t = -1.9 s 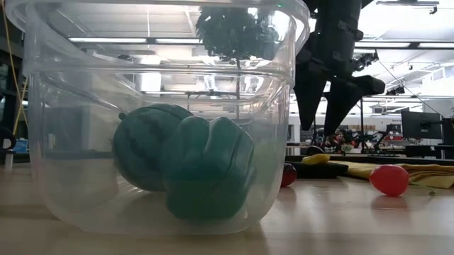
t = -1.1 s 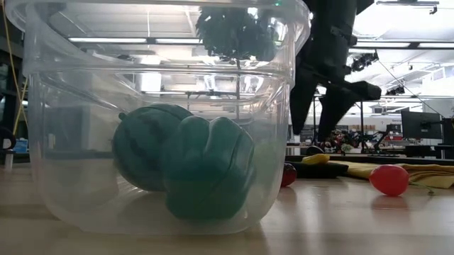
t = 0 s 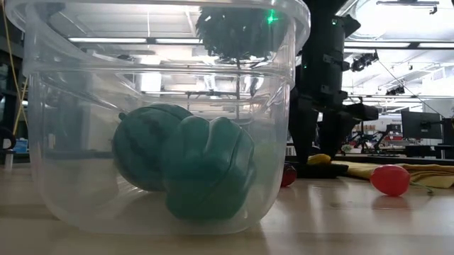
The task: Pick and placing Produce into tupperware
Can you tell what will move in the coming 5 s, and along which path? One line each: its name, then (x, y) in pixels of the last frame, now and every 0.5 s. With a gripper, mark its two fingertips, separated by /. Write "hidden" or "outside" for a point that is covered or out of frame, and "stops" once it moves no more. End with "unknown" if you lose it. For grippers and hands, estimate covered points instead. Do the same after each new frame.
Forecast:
small yellow toy banana: (316, 159) (316, 159) (315, 159) (299, 129) (277, 94) (252, 60) hidden hidden hidden hidden hidden
robot's right gripper: (302, 165)/(322, 168) (305, 166)/(320, 168) (308, 167)/(314, 167) (290, 139)/(294, 139) (272, 99)/(275, 100) (255, 62)/(258, 65) (237, 17)/(238, 23) outside outside/(225, 4) (207, 18)/(207, 27) (195, 19)/(197, 33)

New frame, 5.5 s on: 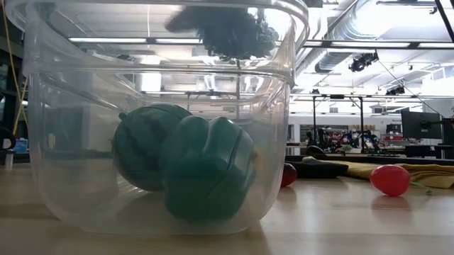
robot's left gripper: outside outside outside outside outside (163, 14)/outside (193, 23)/(195, 1) (214, 35)/(220, 18) (219, 65)/(227, 51) (224, 89)/(234, 77) (233, 109)/(248, 98)
robot's right gripper: outside/(167, 24) (180, 6)/(189, 21) (246, 13)/(252, 20) (283, 26)/(287, 28) (329, 25)/(335, 31) (353, 36)/(356, 51) (359, 38)/(359, 56) (365, 42)/(364, 59) (371, 48)/(369, 64) (374, 52)/(373, 68) (375, 53)/(373, 69)

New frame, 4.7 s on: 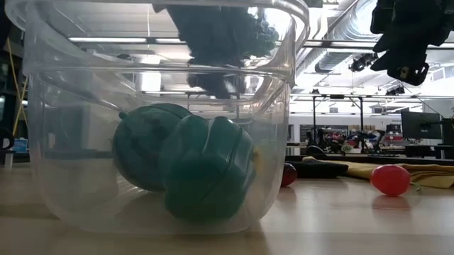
light green starfruit: hidden hidden hidden hidden hidden hidden hidden hidden hidden (244, 82) (242, 55)
robot's left gripper: (235, 93)/(247, 80) (229, 118)/(243, 108) (228, 123)/(241, 115) (225, 141)/(239, 136) (229, 151)/(244, 145) (231, 150)/(244, 145) (232, 149)/(242, 145) (231, 150)/(242, 145) (242, 132)/(252, 124) (255, 88)/(263, 77) (245, 53)/(250, 34)

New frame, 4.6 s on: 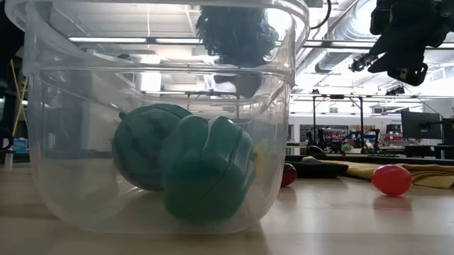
light green starfruit: (244, 82) (242, 48) (225, 16) hidden hidden hidden hidden hidden hidden hidden hidden
robot's left gripper: (255, 82)/(263, 69) (244, 44)/(249, 23) (220, 4)/outside outside outside outside outside outside outside outside outside
robot's right gripper: (371, 56)/(370, 70) (371, 56)/(370, 71) (371, 56)/(370, 71) (369, 57)/(369, 71) (368, 53)/(367, 68) (369, 52)/(368, 67) (366, 51)/(366, 66) (354, 42)/(356, 58) (342, 33)/(345, 49) (344, 31)/(346, 48) (348, 28)/(348, 45)

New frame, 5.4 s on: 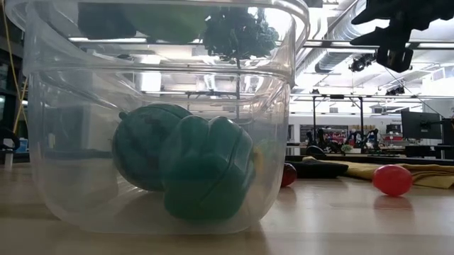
small yellow toy banana: (251, 160) (251, 160) (251, 160) (251, 160) (251, 160) (251, 160) (251, 160) (251, 160) (245, 176) (240, 188) (240, 188)
light green starfruit: (167, 17) (185, 29) (186, 32) (179, 29) (175, 28) (175, 30) (184, 31) (193, 31) (210, 78) (223, 115) (223, 115)
dark green bell pepper: (208, 169) (208, 169) (208, 169) (208, 169) (208, 169) (208, 169) (208, 169) (208, 169) (187, 168) (170, 168) (170, 168)
robot's left gripper: (163, 15)/outside (188, 31)/outside (184, 40)/outside (183, 29)/outside (177, 35)/outside (185, 35)/outside (200, 35)/outside (202, 38)/outside (203, 40)/outside (202, 44)/outside outside

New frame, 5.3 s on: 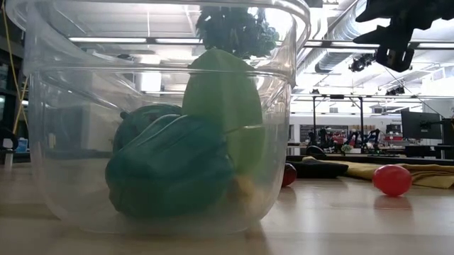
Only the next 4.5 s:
robot's left gripper: outside outside outside outside (98, 11)/(98, 10) (101, 20)/(101, 20) (126, 36)/(126, 36) (145, 56)/(145, 56) (151, 75)/(151, 75) (154, 94)/(157, 92)
robot's right gripper: (357, 22)/(354, 40) (359, 21)/(356, 39) (355, 18)/(352, 37) (338, 26)/(339, 41) (332, 32)/(335, 46) (330, 36)/(333, 49) (325, 43)/(328, 55) stops

